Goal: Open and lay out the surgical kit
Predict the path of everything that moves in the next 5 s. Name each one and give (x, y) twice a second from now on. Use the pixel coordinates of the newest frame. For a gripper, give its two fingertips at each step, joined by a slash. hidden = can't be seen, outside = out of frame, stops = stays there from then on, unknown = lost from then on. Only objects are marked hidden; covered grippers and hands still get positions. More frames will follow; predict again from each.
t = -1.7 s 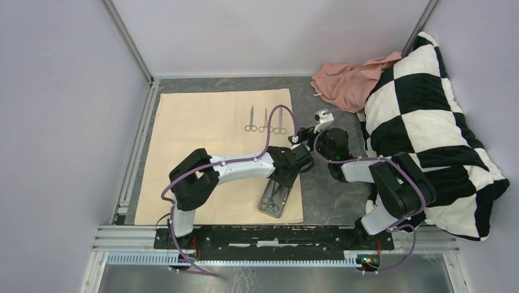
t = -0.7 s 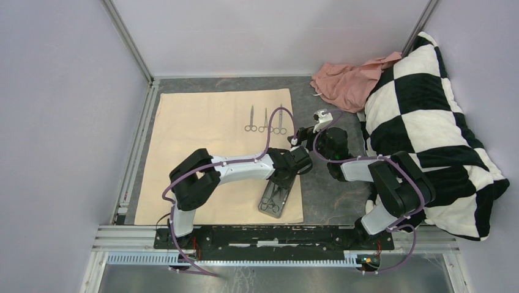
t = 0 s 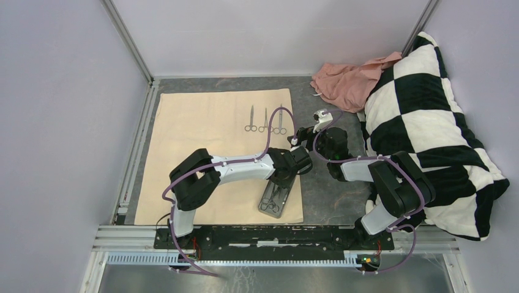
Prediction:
steel surgical scissors: (275, 191) (274, 190) (273, 186) (272, 184) (268, 175) (259, 161) (253, 152) (251, 149) stops
robot's left gripper: (281, 183)/(282, 183) (277, 179)/(279, 179) (275, 172)/(276, 173) (272, 172)/(272, 173) (267, 166)/(268, 166) (252, 147)/(253, 147) (249, 142)/(250, 142) (227, 137)/(250, 135) (234, 142)/(248, 141) (242, 137)/(251, 136) (247, 138)/(252, 138)
robot's right gripper: (288, 138)/(305, 132) (286, 137)/(303, 131) (286, 137)/(303, 131) (286, 137)/(303, 131) (275, 142)/(287, 131) (261, 155)/(269, 140) (249, 155)/(252, 146) (248, 150)/(248, 150) (246, 148)/(246, 148) stops

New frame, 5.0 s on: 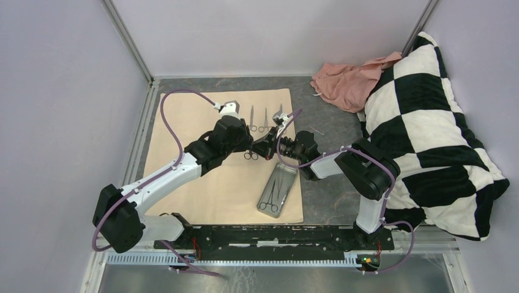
steel surgical scissors: (249, 146) (251, 147) (248, 146) (244, 151) (238, 138) (234, 124) (235, 122) (237, 120) stops
robot's left gripper: (247, 139)/(252, 138) (250, 139)/(251, 139) (247, 137)/(248, 137) (245, 143)/(246, 143) (241, 136)/(241, 136) (235, 120)/(235, 120) (237, 115)/(238, 115) stops
robot's right gripper: (246, 146)/(246, 146) (247, 147)/(247, 147) (252, 148)/(259, 139) (279, 136)/(293, 125) (282, 138)/(296, 128) (282, 138)/(296, 128) (281, 140)/(295, 131) stops

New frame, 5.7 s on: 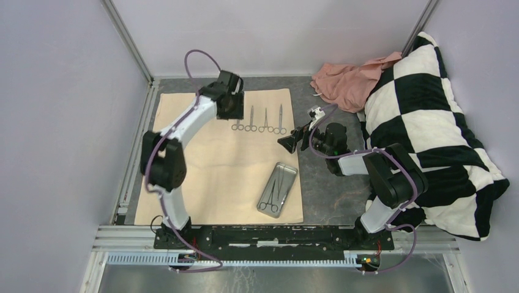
robot's left gripper: (230, 119)/(242, 119) (263, 175)/(272, 177) (280, 182)/(287, 184) (270, 192)/(277, 194) (268, 192)/(275, 194) (268, 187)/(274, 189) (272, 188)/(273, 189) (271, 188)/(271, 188) (269, 186)/(269, 186) (267, 186)/(275, 189) (246, 176)/(260, 179)
robot's right gripper: (278, 140)/(291, 132) (280, 141)/(293, 133) (280, 142)/(294, 134) (281, 142)/(294, 134) (281, 141)/(294, 134) (282, 140)/(296, 133) (283, 140)/(297, 133) (282, 139)/(296, 133) (286, 148)/(299, 142) (283, 177)/(294, 169) (273, 180)/(280, 178)

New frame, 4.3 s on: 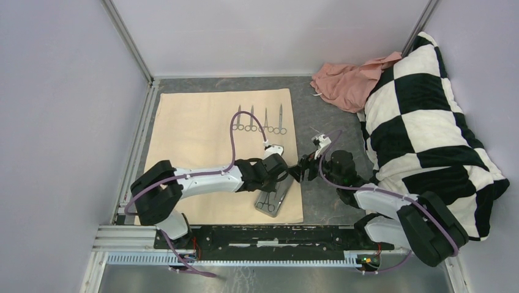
robot's left gripper: (272, 185)/(272, 185) (256, 180)/(268, 184) (240, 174)/(254, 179) (229, 169)/(245, 175) (225, 169)/(242, 175) (224, 169)/(240, 176) (225, 170)/(241, 176) (227, 170)/(243, 177) (225, 176)/(242, 180) (235, 182)/(251, 185) (233, 178)/(248, 181)
robot's right gripper: (286, 169)/(297, 162) (275, 179)/(288, 171) (275, 184)/(280, 184) (268, 186)/(274, 186) (266, 185)/(272, 185) (273, 185)/(279, 185) (275, 186)/(277, 186) (275, 187)/(275, 187) (274, 181)/(274, 181) (271, 183)/(278, 183) (267, 188)/(275, 189)

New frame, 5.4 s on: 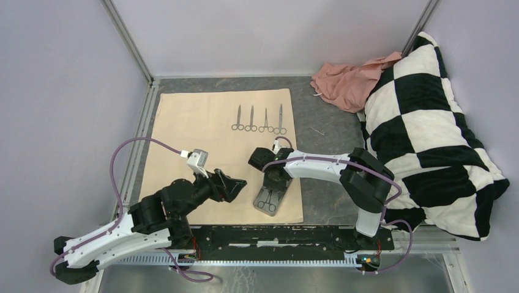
slender steel forceps: (269, 196) (270, 196) (270, 196) (271, 194) (271, 188) (273, 183) (273, 181) (271, 179) (261, 167) (251, 153) (247, 145)
robot's left gripper: (231, 177)/(246, 180) (231, 177)/(246, 181) (230, 177)/(245, 181) (231, 178)/(246, 182) (243, 189)/(258, 193) (247, 185)/(259, 185) (258, 189)/(268, 189) (268, 188)/(270, 188) (265, 187)/(265, 187) (242, 155)/(242, 155) (243, 158)/(243, 158)
robot's right gripper: (269, 188)/(277, 190) (272, 187)/(279, 189) (273, 190)/(275, 191) (274, 189)/(274, 189) (275, 181)/(275, 181) (276, 175)/(276, 175) (276, 171)/(276, 171) (274, 170)/(274, 170) (267, 172)/(285, 168) (252, 106)/(269, 95) (254, 124)/(256, 119)

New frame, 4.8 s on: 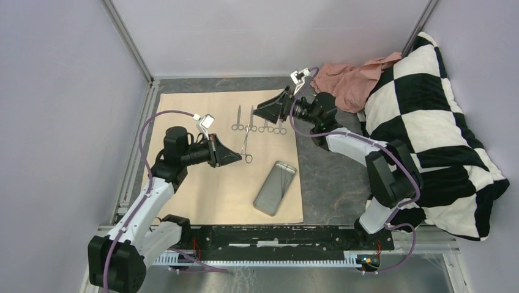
slender steel forceps: (247, 145) (249, 146) (249, 145) (249, 146) (250, 147) (249, 146) (249, 146) (249, 146) (250, 146) (245, 147) (232, 149)
robot's left gripper: (241, 157)/(241, 157) (244, 154)/(244, 154) (244, 154)/(244, 154) (244, 155)/(244, 155) (243, 156)/(244, 156) (234, 145)/(250, 145) (244, 143)/(255, 145) (247, 141)/(254, 142) (250, 141)/(252, 142) (246, 144)/(247, 144) (234, 143)/(235, 143)
robot's right gripper: (253, 112)/(257, 106) (253, 132)/(253, 126) (248, 136)/(248, 133) (249, 133)/(249, 132) (250, 133)/(250, 133) (251, 134)/(251, 134) (252, 135)/(252, 135) (251, 135)/(251, 135) (251, 135)/(251, 135) (250, 136)/(255, 133) (272, 127)/(280, 120)

